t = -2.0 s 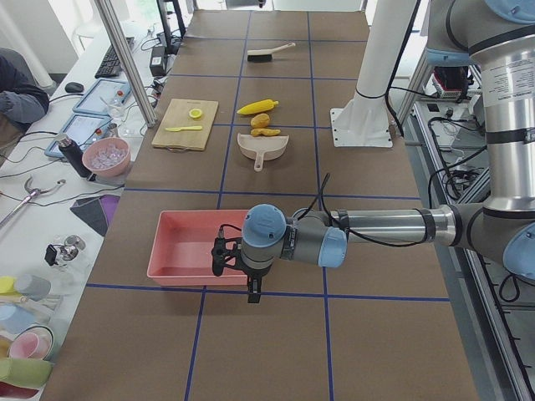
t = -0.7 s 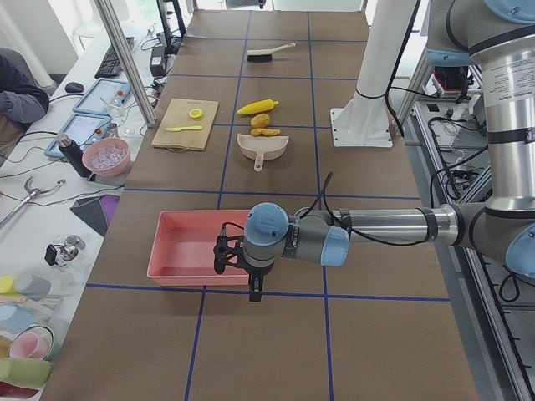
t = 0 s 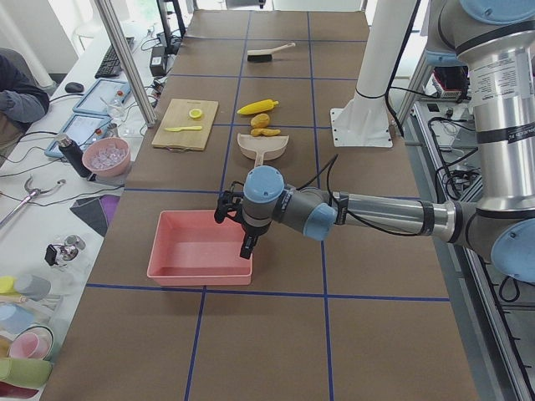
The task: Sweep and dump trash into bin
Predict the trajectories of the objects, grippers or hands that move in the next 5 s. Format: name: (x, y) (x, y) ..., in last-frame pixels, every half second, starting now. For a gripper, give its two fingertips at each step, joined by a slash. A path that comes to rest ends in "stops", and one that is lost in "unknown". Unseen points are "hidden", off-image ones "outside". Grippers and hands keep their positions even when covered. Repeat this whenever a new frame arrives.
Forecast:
hand brush with black bristles: (267, 53) (267, 53) (267, 53) (267, 53) (267, 53) (267, 53) (265, 51) (264, 49) (261, 48) (253, 55) (250, 66)
robot's left gripper: (247, 252)/(256, 226) (241, 210)/(258, 192) (252, 173)/(271, 160) (259, 153)/(280, 145) (250, 153)/(272, 156) (247, 157)/(268, 159) (247, 163)/(268, 163) (251, 163)/(271, 164) (254, 161)/(274, 161) stops
robot's right gripper: (265, 11)/(267, 5) (264, 13)/(266, 8) (267, 28)/(269, 22) (279, 42)/(279, 37) (285, 51)/(284, 44) (285, 54)/(284, 47) (285, 57)/(284, 50) (286, 56)/(285, 54) (280, 49)/(280, 47) (269, 53)/(268, 51) (271, 67)/(270, 64)

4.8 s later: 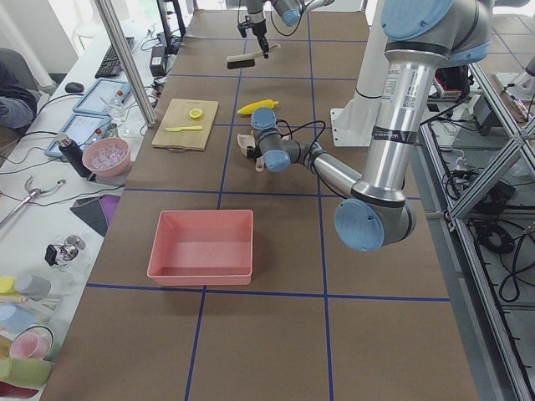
hand brush with black bristles: (248, 58) (251, 73) (258, 85) (264, 94) (265, 98) (261, 106) (260, 113) (266, 117) (272, 122) stops
yellow corn cob: (257, 107) (257, 107) (257, 107) (258, 108) (258, 110) (258, 116) (258, 122) (259, 127) (260, 132) (259, 136) (258, 140)
robot's right gripper: (270, 59)/(268, 57) (272, 73)/(271, 70) (278, 86)/(277, 84) (286, 95)/(285, 93) (286, 101)/(285, 98) (281, 110)/(280, 108) (279, 115)/(279, 112) (286, 122)/(285, 119) (292, 128)/(292, 125) (294, 132)/(294, 130) (292, 133)/(292, 131)

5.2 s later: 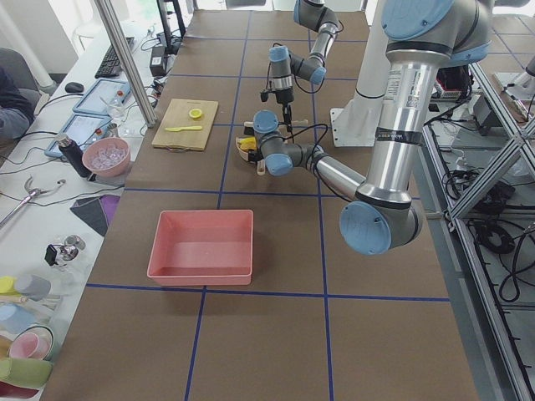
hand brush with black bristles: (271, 126) (265, 114) (260, 102) (256, 87) (257, 64) (257, 41) (261, 37) (264, 37) (268, 37) stops
beige dustpan: (262, 151) (262, 151) (262, 151) (262, 151) (262, 151) (262, 151) (256, 152) (248, 154) (241, 155) (234, 183) (227, 215)
yellow corn cob: (257, 141) (257, 141) (257, 140) (257, 139) (257, 139) (257, 139) (251, 139) (244, 140) (238, 141) (229, 169) (220, 201)
yellow-brown potato: (250, 146) (250, 147) (250, 147) (250, 147) (250, 147) (250, 146) (246, 147) (240, 149) (235, 150) (228, 181) (221, 216)
robot's left gripper: (258, 163)/(278, 163) (257, 164)/(277, 164) (255, 167)/(276, 167) (256, 168)/(274, 167) (259, 168)/(271, 167) (261, 167)/(268, 166) (260, 165)/(268, 165) (255, 163)/(263, 162) (251, 172)/(259, 171) (250, 196)/(258, 193) (253, 230)/(261, 223)
robot's right gripper: (291, 132)/(292, 131) (289, 128)/(289, 127) (284, 117)/(284, 115) (275, 90)/(276, 88) (274, 59)/(274, 57) (277, 43)/(278, 41) (282, 40)/(282, 38) (285, 38)/(285, 36) (287, 39)/(287, 37) stops

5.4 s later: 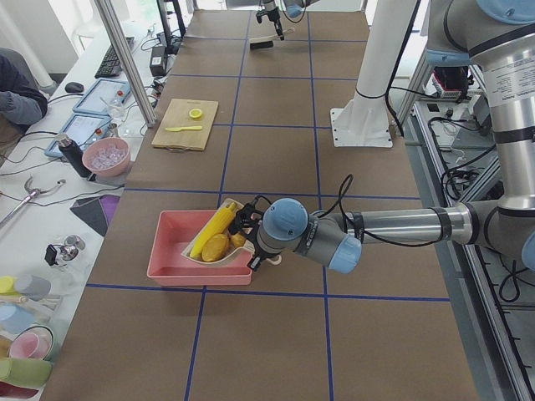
beige dustpan: (222, 243) (218, 252) (215, 262) (214, 245) (214, 207) (219, 171) (260, 152) (264, 146) (266, 145) (268, 149) (268, 150)
yellow corn cob: (212, 230) (197, 238) (182, 246) (175, 250) stops
yellow-brown potato: (215, 247) (204, 252) (194, 257) (193, 260) (200, 262) (206, 264) stops
knobbly ginger root: (238, 237) (230, 236) (222, 235) (221, 234) (227, 236) (232, 236) stops
robot's left gripper: (257, 258)/(263, 249) (258, 271)/(265, 263) (248, 272)/(255, 264) (244, 267)/(252, 259) (236, 229)/(245, 223) (238, 186)/(248, 184) (260, 171)/(268, 172) (261, 164)/(268, 165) (260, 164)/(267, 165) (260, 165)/(270, 166) (247, 164)/(268, 166)
robot's right gripper: (286, 42)/(286, 40) (286, 43)/(285, 39) (285, 43)/(284, 38) (279, 39)/(278, 33) (266, 24)/(266, 18) (260, 10)/(261, 3) (258, 7)/outside (258, 7)/outside (269, 12)/(271, 6) stops

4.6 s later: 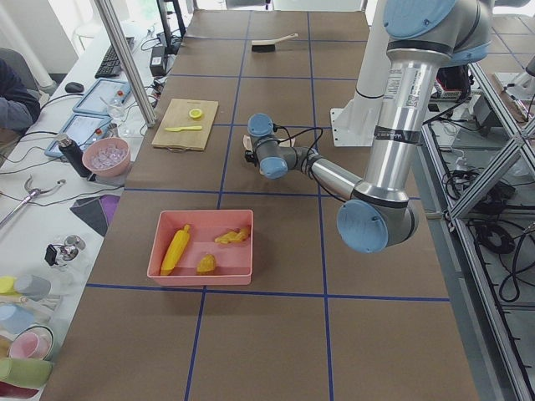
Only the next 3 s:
robot's left gripper: (257, 164)/(272, 166) (243, 168)/(266, 169) (231, 212)/(255, 203) (253, 275)/(266, 250) (276, 302)/(276, 271) (278, 308)/(271, 277) (274, 307)/(268, 276)

